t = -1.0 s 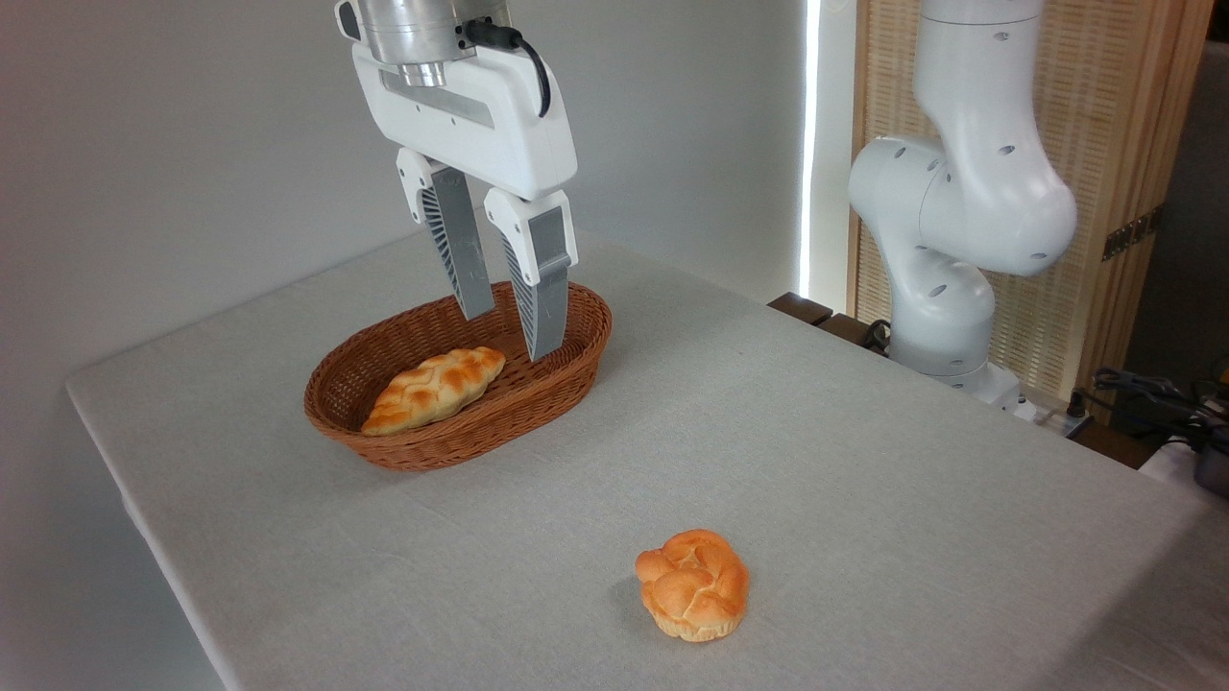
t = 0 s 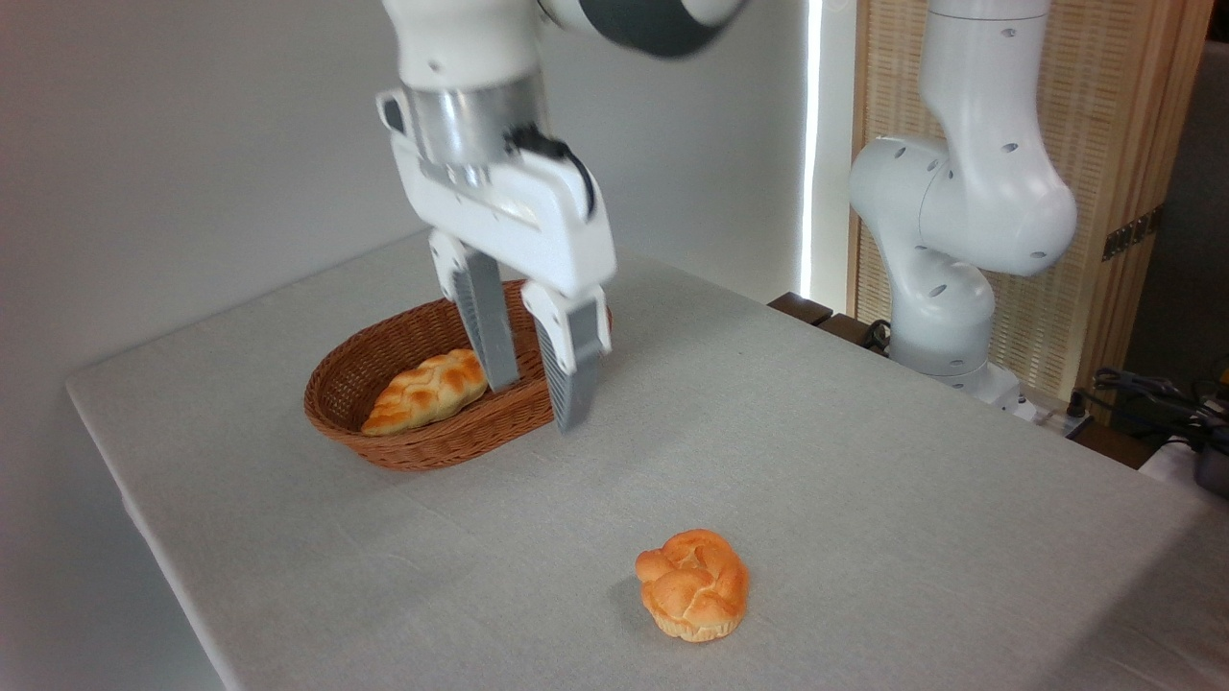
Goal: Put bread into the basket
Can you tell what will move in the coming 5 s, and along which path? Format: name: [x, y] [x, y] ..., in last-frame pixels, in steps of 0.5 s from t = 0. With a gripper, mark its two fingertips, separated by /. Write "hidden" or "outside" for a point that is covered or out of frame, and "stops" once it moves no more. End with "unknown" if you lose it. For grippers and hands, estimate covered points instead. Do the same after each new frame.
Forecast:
round knotted bread roll: [691, 585] [691, 585] [691, 585] [691, 585] [689, 585] [676, 580] [595, 434] [528, 322] [498, 306] [505, 332] [515, 353]
white gripper with gray fingers: [503, 386]/[572, 426] [551, 443]/[614, 484] [599, 500]/[655, 543] [647, 557]/[697, 601] [649, 557]/[693, 597] [645, 560]/[676, 583] [566, 417]/[593, 436] [502, 306]/[525, 322] [477, 296]/[495, 309] [490, 319]/[507, 330] [484, 324]/[506, 336]

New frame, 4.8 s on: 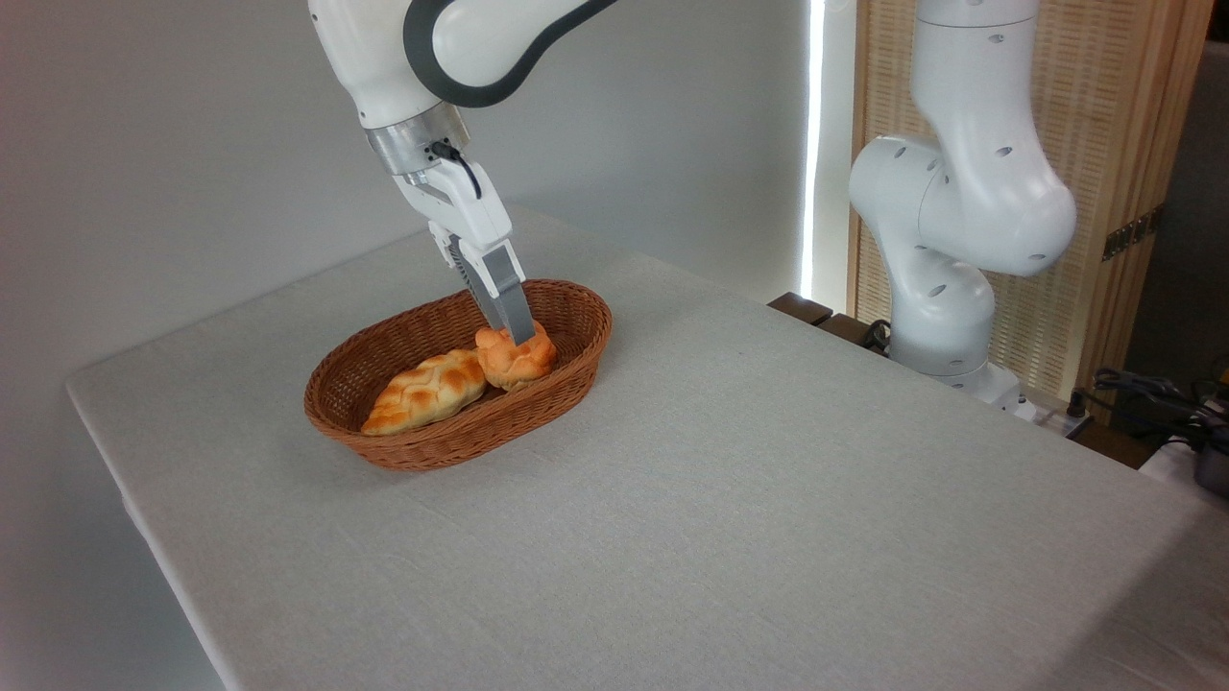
white gripper with gray fingers: [505, 332]/[522, 342] [451, 311]/[482, 328] [468, 294]/[514, 324] [482, 281]/[540, 322] [482, 287]/[540, 329] [482, 294]/[541, 336] [476, 299]/[538, 344] [461, 302]/[521, 345] [447, 303]/[508, 346] stops

